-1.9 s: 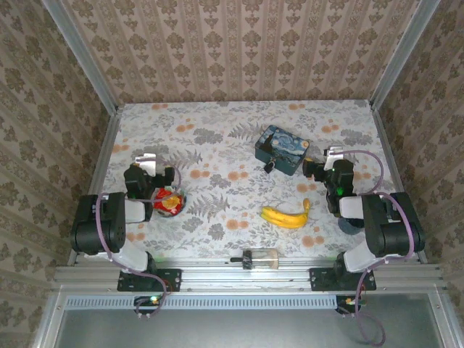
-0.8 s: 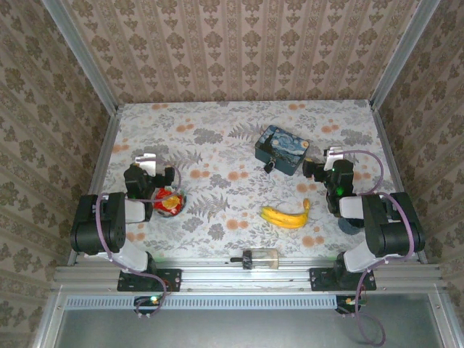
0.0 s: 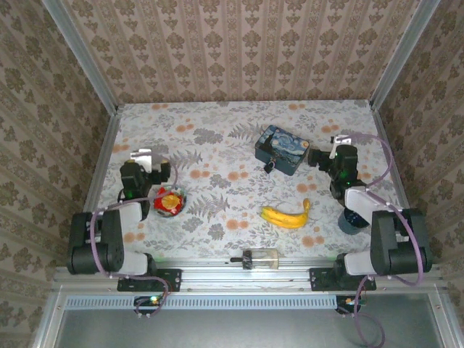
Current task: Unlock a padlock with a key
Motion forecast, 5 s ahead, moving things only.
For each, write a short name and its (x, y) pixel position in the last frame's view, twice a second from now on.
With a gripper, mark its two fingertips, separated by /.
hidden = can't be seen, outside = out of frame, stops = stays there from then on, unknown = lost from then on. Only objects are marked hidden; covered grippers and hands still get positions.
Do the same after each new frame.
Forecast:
blue Starry Night tin box: (282, 149) (282, 149) (282, 149) (282, 149) (280, 149) (273, 148) (241, 153) (227, 152) (224, 154) stops
small black padlock: (269, 167) (269, 167) (269, 167) (269, 167) (269, 167) (268, 166) (247, 172) (232, 172) (228, 173) (228, 175) hidden
robot's left gripper: (139, 158)/(164, 158) (166, 134)/(191, 133) (227, 127)/(249, 128) (253, 125)/(269, 126) (260, 136)/(273, 137) (255, 140)/(262, 140) (221, 155)/(229, 154) (204, 157)/(213, 155) (201, 154)/(211, 152) (184, 147)/(207, 140) (150, 180)/(172, 169)
robot's right gripper: (316, 148)/(342, 150) (321, 146)/(345, 158) (317, 152)/(337, 165) (308, 152)/(324, 163) (297, 148)/(308, 155) (286, 143)/(295, 147) (252, 140)/(262, 143) (233, 139)/(243, 141) (231, 143)/(243, 143) (234, 159)/(248, 155) (219, 207)/(226, 199)

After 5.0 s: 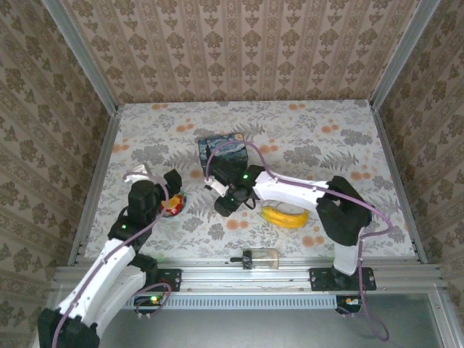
small metal key: (210, 216) (210, 216) (210, 216) (210, 217) (210, 217) (217, 203) (225, 187) (229, 178) (231, 173) stops
robot's left gripper: (150, 180)/(172, 169) (142, 192)/(163, 178) (142, 193)/(162, 179) (142, 194)/(162, 180) (143, 194)/(163, 180) (149, 189)/(169, 177) (177, 172)/(194, 169) (211, 165)/(220, 167) (228, 165)/(233, 165) (229, 162)/(231, 163) (230, 162)/(230, 162)
robot's right gripper: (219, 207)/(226, 198) (210, 211)/(216, 201) (207, 214)/(211, 204) (207, 214)/(210, 209) (208, 212)/(208, 212) (217, 189)/(217, 188) (224, 167)/(225, 167) (235, 159)/(236, 159) stops

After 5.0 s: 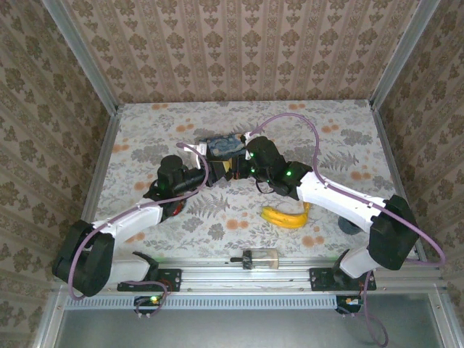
small metal key: (231, 173) (226, 168) (227, 180) (225, 189) (223, 191) (223, 190) (223, 188) (223, 187) (224, 185) stops
robot's left gripper: (230, 162)/(230, 162) (219, 163)/(219, 163) (220, 179)/(220, 179) (224, 189)/(224, 189) (225, 189)/(225, 189) (225, 189)/(225, 189) (218, 176)/(220, 187) (216, 172)/(218, 183) (224, 177)/(224, 184) stops
robot's right gripper: (232, 158)/(232, 158) (233, 158)/(242, 156) (233, 173)/(242, 165) (228, 188)/(232, 179) (225, 190)/(226, 184) (225, 187)/(225, 187) (227, 185)/(227, 184) (227, 185)/(227, 184) (226, 184)/(226, 183) stops

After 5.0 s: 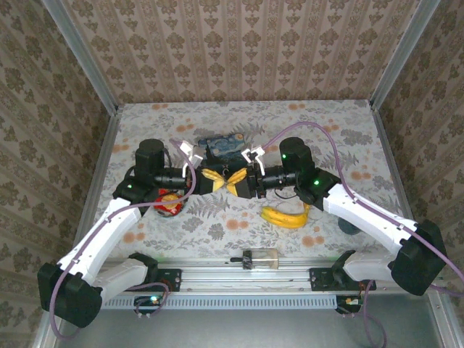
small metal key: (225, 183) (225, 183) (225, 182) (225, 182) (225, 182) (225, 181) (224, 181) (224, 180) (226, 179) (247, 185) (262, 186)
robot's left gripper: (224, 180)/(224, 181) (224, 181)/(224, 181) (223, 180)/(223, 180) (223, 180)/(223, 180) (222, 180)/(222, 180) (222, 181)/(222, 181) (221, 178)/(221, 178) (221, 178)/(221, 178) (216, 165)/(220, 175) (197, 158)/(219, 158) (207, 177)/(229, 172)
robot's right gripper: (226, 186)/(227, 181) (226, 186)/(229, 179) (227, 185)/(229, 181) (227, 185)/(229, 179) (228, 183)/(230, 178) (227, 180)/(228, 176) (226, 181)/(227, 178) (226, 180)/(227, 180) (230, 179)/(230, 178) (248, 185)/(248, 184) (268, 188)/(269, 188)

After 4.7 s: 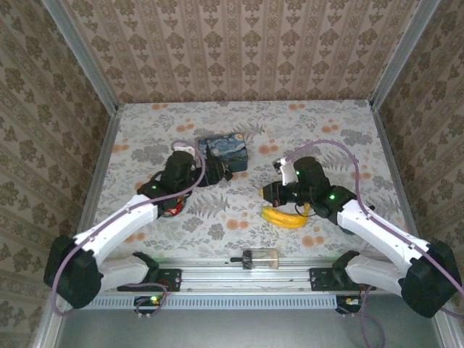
small metal key: (257, 189) (265, 184) (272, 180) (269, 178) (269, 177) (269, 176) (269, 176) (268, 176) (267, 177) (265, 181) (260, 183)
robot's left gripper: (198, 168)/(221, 164) (213, 175)/(234, 170) (215, 175)/(234, 170) (216, 175)/(235, 170) (219, 178)/(235, 175) (220, 171)/(234, 170) (223, 171)/(234, 170) (225, 168)/(235, 167) (227, 166)/(233, 166) (235, 172)/(240, 170) (239, 174)/(243, 171)
robot's right gripper: (260, 189)/(260, 189) (271, 185)/(272, 185) (275, 182)/(275, 182) (273, 180)/(273, 180) (271, 179)/(272, 179) (272, 178)/(272, 178) (271, 178)/(271, 178) (270, 177)/(270, 177) (270, 178)/(270, 178) (268, 185)/(269, 185) (262, 189)/(262, 189)

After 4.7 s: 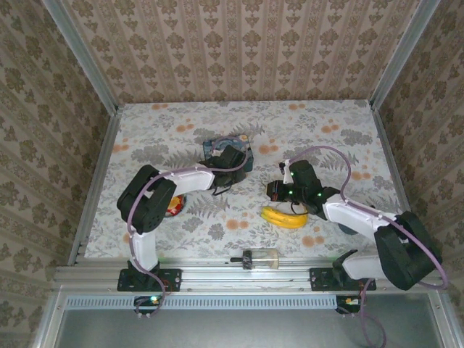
small metal key: (264, 184) (257, 182) (251, 179) (245, 176) stops
robot's right gripper: (266, 186)/(267, 186) (258, 188)/(259, 188) (251, 183)/(251, 183) (247, 179)/(248, 179) stops

